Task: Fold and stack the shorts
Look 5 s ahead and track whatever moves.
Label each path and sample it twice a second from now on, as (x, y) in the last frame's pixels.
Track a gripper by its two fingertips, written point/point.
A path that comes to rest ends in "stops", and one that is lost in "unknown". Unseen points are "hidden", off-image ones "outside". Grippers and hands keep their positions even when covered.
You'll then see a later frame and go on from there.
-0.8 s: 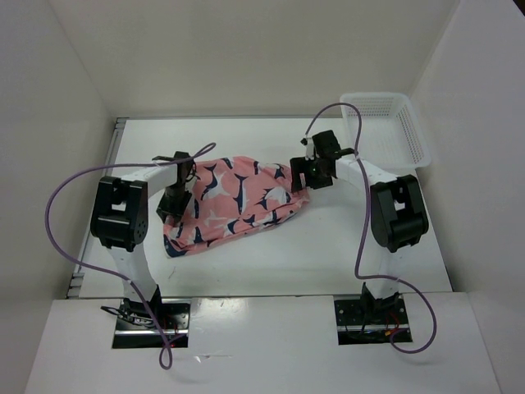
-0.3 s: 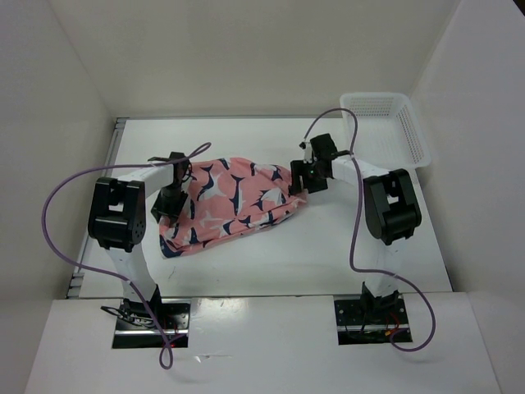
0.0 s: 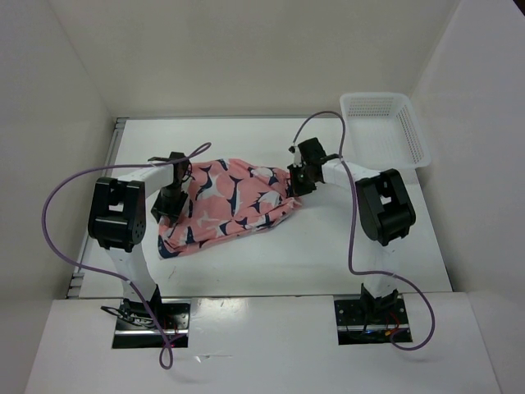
pink shark-print shorts: (225, 204) (255, 191) (276, 170) (269, 176) (260, 180) (252, 181) (249, 180) stops
robot's left gripper: (160, 223)/(170, 226) (169, 212)/(181, 216) (202, 171)/(218, 176) (227, 182)/(235, 185) (233, 184)/(233, 184) (215, 181)/(223, 183) (217, 185)/(218, 185) (215, 184)/(217, 185) (194, 172)/(206, 174) (225, 146)/(236, 150) (225, 171)/(235, 174)
robot's right gripper: (291, 197)/(291, 197) (321, 173)/(321, 173) (334, 144)/(334, 144) (294, 149)/(294, 149) (258, 155)/(258, 155) (249, 164)/(249, 164) (241, 160)/(241, 160) (215, 169)/(235, 162) (234, 169)/(236, 169) (264, 167)/(264, 167) (271, 204)/(271, 204)

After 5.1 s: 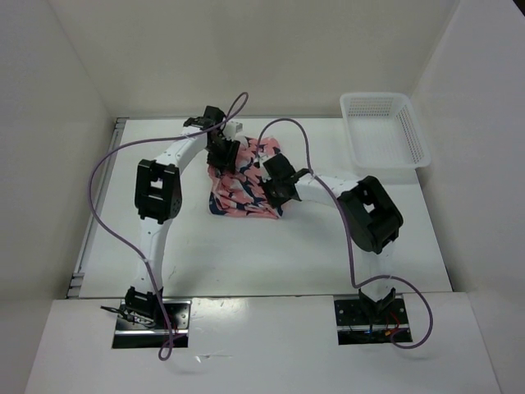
robot's left gripper: (223, 170)/(234, 173) (220, 160)/(233, 163) (225, 187)/(237, 190) (221, 203)/(228, 205) (224, 185)/(235, 189) (230, 196)/(241, 201) (226, 208)/(229, 209) (225, 194)/(240, 201) (177, 161)/(199, 166) (126, 180)/(152, 178) (126, 182)/(153, 180)
robot's right gripper: (271, 204)/(271, 204) (262, 182)/(262, 182) (264, 159)/(264, 159) (267, 151)/(267, 151) (266, 146)/(266, 146) (266, 144)/(266, 144) (269, 144)/(269, 144) (258, 128)/(276, 125) (284, 161)/(307, 148) (324, 178)/(349, 166) (339, 175)/(369, 168)

